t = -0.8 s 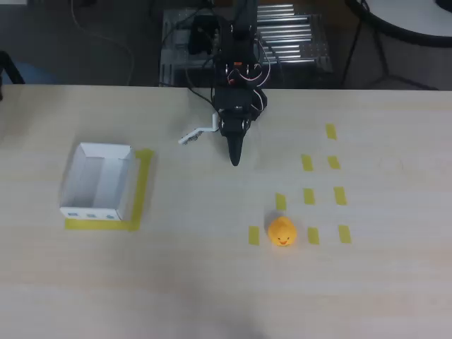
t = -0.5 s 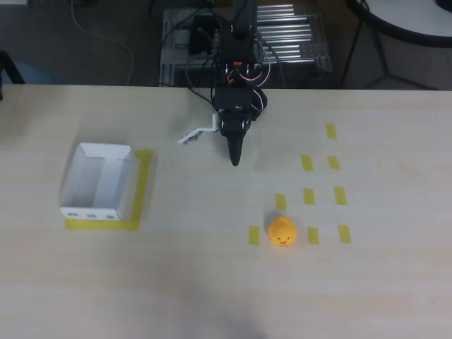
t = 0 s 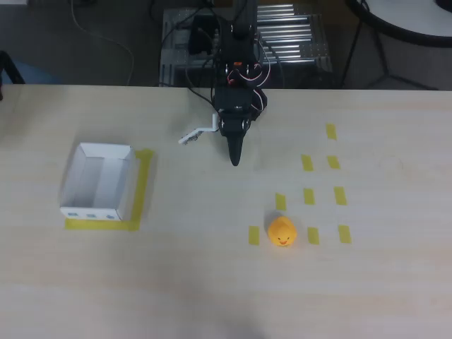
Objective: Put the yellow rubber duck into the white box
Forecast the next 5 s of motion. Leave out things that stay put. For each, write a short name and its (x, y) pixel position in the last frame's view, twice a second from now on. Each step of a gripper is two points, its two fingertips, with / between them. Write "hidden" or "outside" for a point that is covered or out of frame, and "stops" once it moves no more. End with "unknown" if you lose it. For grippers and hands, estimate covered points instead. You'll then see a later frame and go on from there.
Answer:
yellow rubber duck: (282, 232) (282, 232) (282, 232) (282, 232) (282, 232) (282, 232) (282, 232) (282, 232) (277, 227) (272, 222) (207, 170)
gripper: (236, 166)/(236, 166) (236, 166)/(236, 166) (236, 166)/(236, 166) (236, 166)/(236, 166) (236, 166)/(236, 166) (235, 161)/(235, 161) (219, 150)/(228, 163) (240, 177)/(276, 215) (258, 205)/(295, 244) (262, 219)/(276, 235) (244, 220)/(248, 228)

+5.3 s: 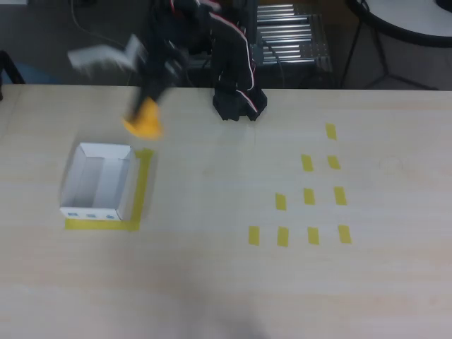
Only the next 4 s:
yellow rubber duck: (145, 120) (64, 114) (79, 163) (95, 180) (85, 191) stops
gripper: (137, 132)/(134, 131) (38, 134)/(31, 133) (75, 164)/(69, 167) (91, 171)/(82, 180) (82, 170)/(69, 178) (194, 130)/(193, 130) (234, 171)/(234, 171) stops

